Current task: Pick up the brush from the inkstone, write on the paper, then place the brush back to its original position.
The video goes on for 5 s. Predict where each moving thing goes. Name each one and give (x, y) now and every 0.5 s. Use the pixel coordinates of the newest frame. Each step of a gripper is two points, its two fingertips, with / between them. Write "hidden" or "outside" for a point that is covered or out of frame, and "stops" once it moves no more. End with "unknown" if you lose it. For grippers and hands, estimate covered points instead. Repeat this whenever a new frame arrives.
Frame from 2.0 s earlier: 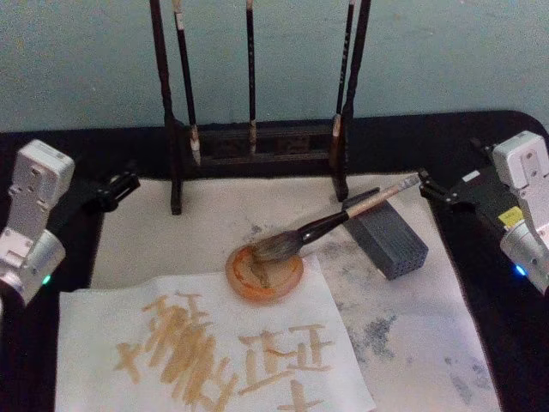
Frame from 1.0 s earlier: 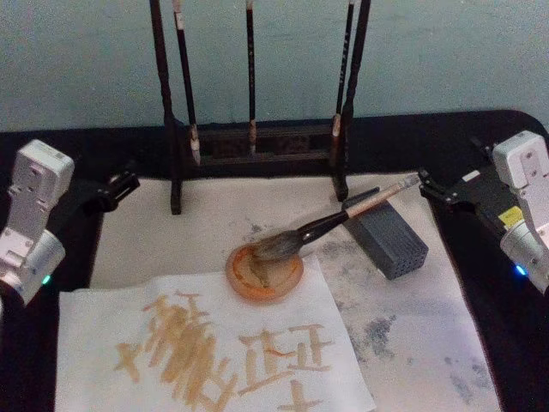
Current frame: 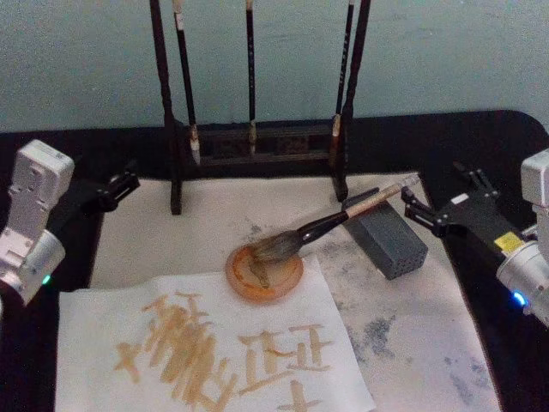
robot's right gripper: (406, 195)/(454, 172) (409, 196)/(444, 192) (422, 188)/(448, 202) (424, 185)/(445, 206) (419, 183)/(436, 207) (418, 172)/(432, 198) (410, 172)/(423, 197) (409, 174)/(420, 200) (408, 170)/(417, 197) (408, 169)/(416, 196) (408, 173)/(414, 192)

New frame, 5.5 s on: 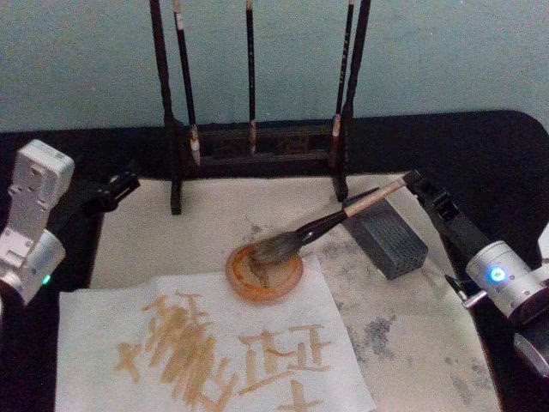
large calligraphy brush: (325, 224) (323, 223) (322, 223) (309, 223) (305, 216) (316, 204) (299, 216) (272, 265) (265, 285) (273, 279) (275, 275)
robot's right gripper: (412, 181)/(414, 187) (412, 182)/(414, 187) (412, 182)/(413, 186) (389, 167)/(392, 170) (379, 151)/(384, 153) (390, 134)/(395, 136) (373, 136)/(379, 136) (317, 186)/(324, 183) (293, 207)/(300, 202) (311, 200)/(318, 195) (333, 196)/(340, 192)

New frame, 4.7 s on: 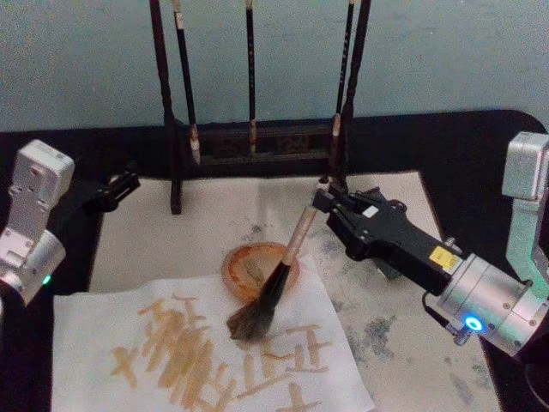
large calligraphy brush: (277, 275) (268, 276) (250, 280) (242, 296) (265, 288) (296, 276) (294, 245) (285, 211) (292, 200) (304, 200) (313, 202)
robot's right gripper: (322, 199)/(329, 194) (333, 194)/(339, 189) (294, 200)/(300, 194) (277, 217)/(283, 212) (306, 212)/(313, 208) (348, 201)/(354, 197) (358, 172)/(364, 169) (341, 132)/(347, 130) (367, 120)/(372, 120) (378, 129)/(382, 130) (385, 137)/(389, 138)

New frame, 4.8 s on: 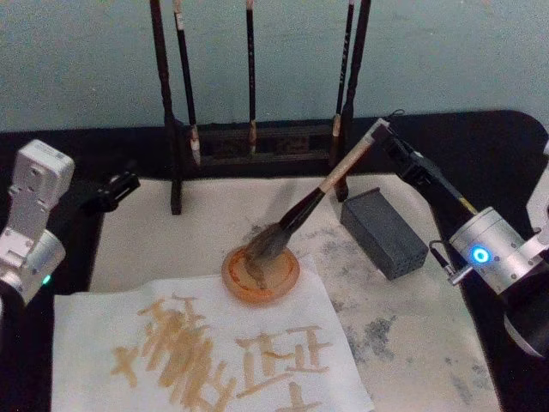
large calligraphy brush: (311, 201) (316, 203) (317, 210) (319, 215) (320, 219) stops
robot's right gripper: (383, 135)/(386, 136) (388, 140)/(392, 142) (392, 153)/(396, 156) (400, 163)/(403, 166) (406, 175)/(409, 178) (406, 182)/(410, 185) (402, 176)/(411, 186) (407, 178)/(429, 196) (421, 185)/(449, 201) (405, 191)/(449, 187) (363, 212)/(413, 180)

